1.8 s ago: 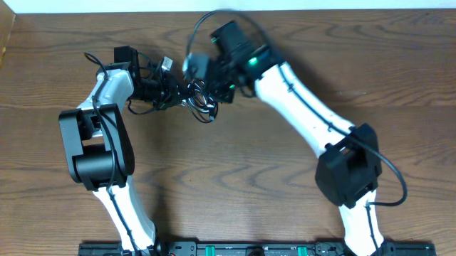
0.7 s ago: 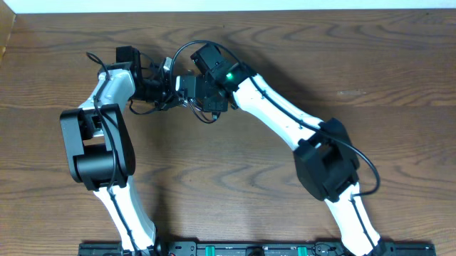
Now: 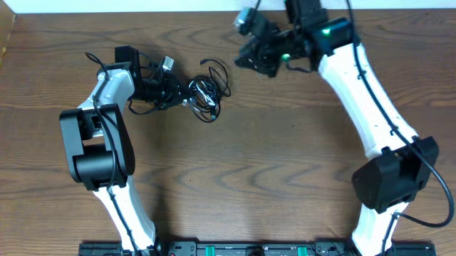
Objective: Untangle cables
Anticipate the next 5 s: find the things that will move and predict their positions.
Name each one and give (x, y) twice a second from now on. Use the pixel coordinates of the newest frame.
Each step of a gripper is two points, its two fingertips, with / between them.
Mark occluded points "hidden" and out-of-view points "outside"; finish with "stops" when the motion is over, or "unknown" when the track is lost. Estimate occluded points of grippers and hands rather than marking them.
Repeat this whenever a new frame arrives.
black cable: (209, 91) (207, 93) (202, 95) (199, 97) (201, 93) (210, 74) (225, 79) (217, 90) (218, 89) (223, 84) (224, 85)
white cable: (203, 97) (200, 99) (197, 100) (196, 101) (200, 98) (212, 80) (226, 84) (217, 96) (219, 94) (225, 89) (225, 89)
robot's left gripper: (194, 94)/(194, 94) (190, 97)/(195, 93) (166, 108)/(182, 95) (165, 108)/(181, 95) (165, 109)/(182, 94) (174, 102)/(189, 89) (180, 96)/(190, 86) (188, 89)/(192, 82) (189, 87)/(192, 81) (192, 90)/(191, 80) (196, 98)/(194, 85)
robot's right gripper: (236, 63)/(239, 56) (236, 64)/(251, 52) (224, 69)/(240, 61) (204, 80)/(217, 72) (210, 63)/(210, 63) (205, 37)/(205, 37) (208, 53)/(208, 53) (206, 56)/(206, 56) (205, 58)/(205, 58) (209, 53)/(209, 53) (212, 50)/(212, 50)

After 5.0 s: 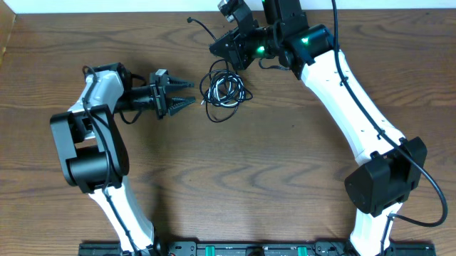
black cable: (224, 85) (224, 84) (218, 91) (207, 111) (191, 107) (187, 109) (182, 110) (187, 110) (190, 114) (192, 111) (202, 106)
white cable: (225, 89) (227, 87) (222, 94) (206, 113) (188, 108) (185, 109) (181, 110) (186, 109) (190, 116) (192, 113) (200, 109)
robot's left gripper: (196, 98)/(194, 85) (209, 100)/(208, 88) (209, 92)/(209, 91) (206, 101)/(207, 100) (186, 75)/(187, 74) (183, 72)/(184, 71) (175, 74)/(176, 73) (186, 75)/(186, 74) (195, 77)/(196, 76) (166, 89)/(188, 66) (154, 101)/(182, 79)
robot's right gripper: (212, 50)/(212, 50) (212, 50)/(212, 50) (203, 56)/(207, 53) (209, 66)/(224, 55) (217, 77)/(230, 63) (205, 90)/(214, 73) (190, 104)/(197, 84) (187, 108)/(193, 87) (191, 93)/(191, 93) (188, 77)/(188, 77) (193, 47)/(193, 47)

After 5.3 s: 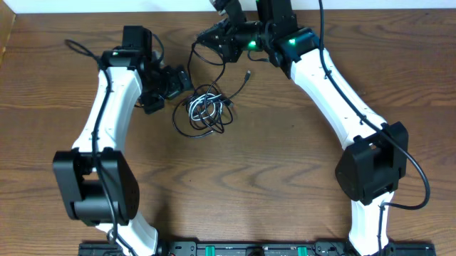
black cable: (208, 103) (212, 102) (212, 100) (210, 86) (227, 82) (248, 85) (254, 96) (254, 105) (253, 114) (253, 116) (259, 123)
white cable: (205, 107) (211, 105) (209, 101) (187, 100) (178, 103) (170, 106) (156, 112) (145, 118) (143, 122) (140, 120) (136, 114)
robot's left gripper: (165, 103)/(193, 87) (181, 109)/(204, 106) (191, 105)/(192, 105) (166, 107)/(167, 107) (157, 110)/(158, 110) (149, 115)/(150, 114) (136, 121)/(137, 120) (122, 127)/(123, 127) (118, 127)/(119, 126) (115, 125)/(115, 124) (112, 126)/(113, 125)
robot's right gripper: (201, 39)/(201, 39) (208, 41)/(208, 41) (226, 39)/(226, 39) (283, 8)/(283, 8) outside (447, 20)/(447, 20) (450, 49)/(450, 49) (419, 79)/(419, 79) (454, 100)/(454, 100) outside (426, 60)/(455, 59)

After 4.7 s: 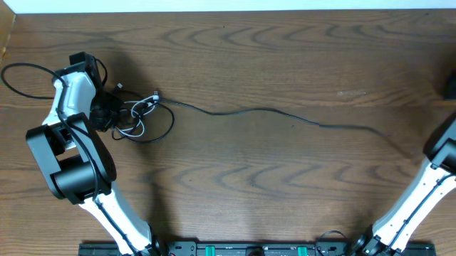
black cable: (249, 117) (265, 127) (271, 128) (273, 128) (274, 128) (274, 128) (274, 127) (275, 119) (273, 124) stops
white cable: (136, 114) (136, 114) (136, 114) (143, 111) (145, 110) (146, 110) (151, 110) stops
robot's left gripper: (112, 126)/(113, 125) (113, 126)/(113, 125) (113, 126)/(114, 125) (121, 124)/(122, 123) (124, 122)/(125, 121) (125, 122)/(125, 121) (126, 122)/(127, 121) (128, 121)/(129, 120) (123, 125)/(131, 116) (132, 125)/(145, 110) (120, 118)/(136, 93)
robot's right gripper: outside (391, 40)/(413, 37) (258, 61)/(270, 50) (195, 102)/(203, 84) (183, 115)/(192, 93) (187, 106)/(187, 106) (202, 103)/(202, 103) (220, 89)/(220, 89) (225, 65)/(226, 64) (207, 85)/(213, 74) (187, 105)/(193, 91)

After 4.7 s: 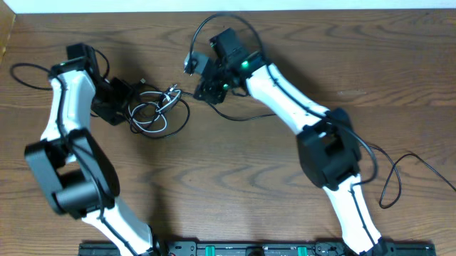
black cable: (273, 126) (273, 126) (273, 126) (274, 126) (276, 125) (280, 124) (282, 122) stops
white cable: (154, 110) (155, 110) (155, 110) (161, 109) (168, 107) (176, 109) (178, 112) (178, 112) (178, 112) (179, 110) (180, 106)
robot's left gripper: (126, 117)/(139, 100) (135, 122)/(150, 97) (163, 121)/(173, 98) (162, 108)/(162, 106) (169, 108)/(169, 107) (176, 109)/(177, 108) (182, 112)/(182, 111) (181, 113)/(181, 112) (181, 113)/(182, 111) (184, 111)/(184, 110) (185, 110)/(186, 108)
robot's right gripper: (195, 96)/(202, 83) (185, 104)/(191, 90) (184, 106)/(190, 91) (185, 105)/(192, 90) (193, 99)/(199, 86) (201, 96)/(207, 84) (198, 95)/(204, 85) (198, 93)/(203, 85) (200, 90)/(204, 82) (196, 89)/(201, 79) (196, 80)/(198, 77)

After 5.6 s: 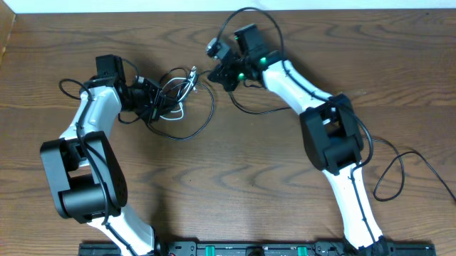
black cable: (276, 118) (269, 118) (261, 122) (262, 122) (262, 122) (262, 122) (265, 123) (271, 123) (276, 124) (289, 122) (299, 119)
white cable: (177, 94) (171, 99) (150, 105) (151, 106) (153, 106) (151, 108) (154, 110) (161, 111) (168, 113) (190, 110) (209, 107)
robot's left gripper: (176, 102)/(176, 101) (163, 103)/(164, 102) (147, 108)/(147, 107) (151, 109)/(152, 108) (150, 112)/(155, 104) (145, 108)/(148, 102) (140, 102)/(141, 100) (147, 108)/(149, 106) (146, 108)/(149, 105) (144, 111)/(152, 103) (146, 113)/(157, 101)
robot's right gripper: (211, 77)/(211, 77) (216, 82)/(216, 82) (259, 74)/(259, 74) (226, 78)/(230, 75) (195, 98)/(202, 87) (187, 80)/(194, 71) (163, 90)/(168, 83) (179, 117)/(183, 113) (195, 118)/(199, 114) (209, 106)/(217, 102) (242, 86)/(252, 84)

